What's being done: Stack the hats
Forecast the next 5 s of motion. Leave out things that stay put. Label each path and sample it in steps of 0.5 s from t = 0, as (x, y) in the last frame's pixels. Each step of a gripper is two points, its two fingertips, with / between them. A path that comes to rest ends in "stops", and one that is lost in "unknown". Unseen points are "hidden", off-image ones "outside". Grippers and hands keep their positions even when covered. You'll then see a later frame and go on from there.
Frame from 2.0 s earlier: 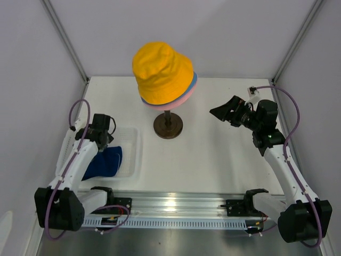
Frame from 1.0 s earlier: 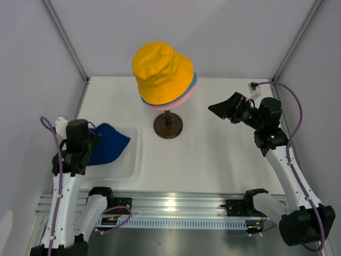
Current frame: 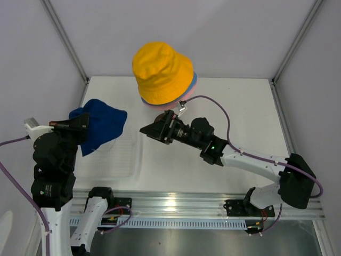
dark blue bucket hat: (97, 126) (95, 131) (95, 125) (97, 124) (96, 130) (98, 121) (96, 89) (117, 51) (147, 48) (157, 51) (156, 57)
robot's left gripper: (86, 113)/(86, 113) (86, 114)/(86, 114) (85, 112)/(85, 112) (86, 111)/(86, 111) (86, 114)/(86, 114) (72, 114)/(72, 114) (79, 73)/(79, 73) (115, 27)/(115, 27) (140, 20)/(140, 20) (152, 34)/(152, 34) (130, 47)/(147, 40)
robot's right gripper: (140, 129)/(147, 134) (114, 123)/(117, 132) (110, 131)/(115, 139) (108, 130)/(114, 138) (104, 127)/(108, 131) (91, 101)/(92, 101) (113, 64)/(113, 64) (141, 40)/(141, 40) (173, 31)/(173, 31) (188, 49)/(188, 49) (185, 64)/(185, 64)

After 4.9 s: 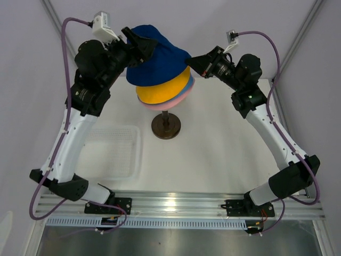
dark blue bucket hat: (157, 57) (156, 61) (156, 62) (156, 62) (156, 63) (156, 65) (154, 63) (156, 61) (160, 61) stops
robot's left gripper: (140, 45)/(154, 40) (102, 89)/(108, 77) (130, 91)/(129, 80) (136, 77)/(136, 76) (135, 80)/(135, 80) (135, 82)/(135, 82) (132, 77)/(132, 77) (135, 64)/(135, 64) (140, 62)/(140, 62) stops
robot's right gripper: (186, 60)/(186, 60) (183, 73)/(183, 73) (182, 75)/(182, 75) (182, 75)/(182, 75) (190, 68)/(193, 69) (188, 57)/(192, 58) (181, 65)/(183, 65) (175, 83)/(176, 83) (201, 78)/(207, 78) (197, 71)/(203, 74) (191, 65)/(195, 68)

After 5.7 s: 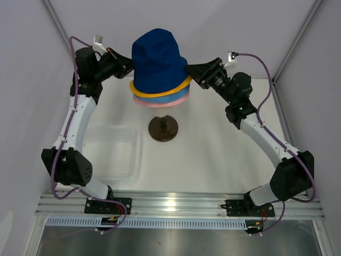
dark blue bucket hat: (160, 62) (161, 67) (163, 71) (163, 76) (160, 80) (159, 81) (158, 83) (161, 83) (163, 82) stops
yellow bucket hat: (161, 69) (162, 74) (164, 79) (164, 84) (162, 87) (161, 88) (161, 90) (163, 89) stops
light blue bucket hat: (161, 77) (163, 81) (165, 85) (165, 90) (165, 93) (164, 93) (164, 94) (166, 93) stops
pink bucket hat: (161, 83) (163, 87) (165, 90) (166, 95) (166, 97) (166, 97) (165, 99) (167, 97) stops
dark wooden hat stand: (163, 118) (165, 121) (167, 124) (168, 127) (168, 128) (167, 127) (167, 126) stops
robot's left gripper: (140, 62)/(140, 62) (140, 64)/(140, 64) (142, 73)/(142, 73) (140, 87)/(140, 87) (136, 101)/(136, 101) (143, 103)/(143, 103) (144, 109)/(144, 109) (153, 116)/(157, 111) (105, 102)/(112, 95) (127, 97)/(131, 89) (135, 89)/(135, 86)
robot's right gripper: (185, 66)/(188, 70) (184, 67)/(184, 67) (192, 80)/(192, 80) (191, 81)/(191, 81) (178, 68)/(178, 68) (173, 68)/(173, 68) (183, 66)/(187, 70) (214, 62)/(220, 68) (206, 70)/(214, 70) (198, 75)/(206, 75) (192, 75)/(199, 75)

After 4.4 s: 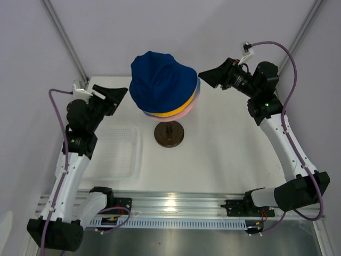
robot's left gripper: (121, 96)/(125, 88) (133, 90)/(134, 86) (134, 94)/(135, 85) (133, 90)/(134, 85) (130, 86)/(132, 81) (130, 83)/(133, 78) (138, 83)/(139, 81) (142, 85)/(142, 85) (140, 93)/(140, 93) (118, 100)/(128, 96) (112, 122)/(128, 118)
robot's right gripper: (199, 74)/(207, 74) (193, 75)/(201, 76) (191, 75)/(198, 76) (191, 74)/(196, 75) (191, 74)/(196, 74) (191, 74)/(195, 74) (192, 74)/(194, 74) (192, 74)/(194, 74) (191, 74)/(194, 74) (195, 74)/(207, 75) (213, 95)/(227, 98)

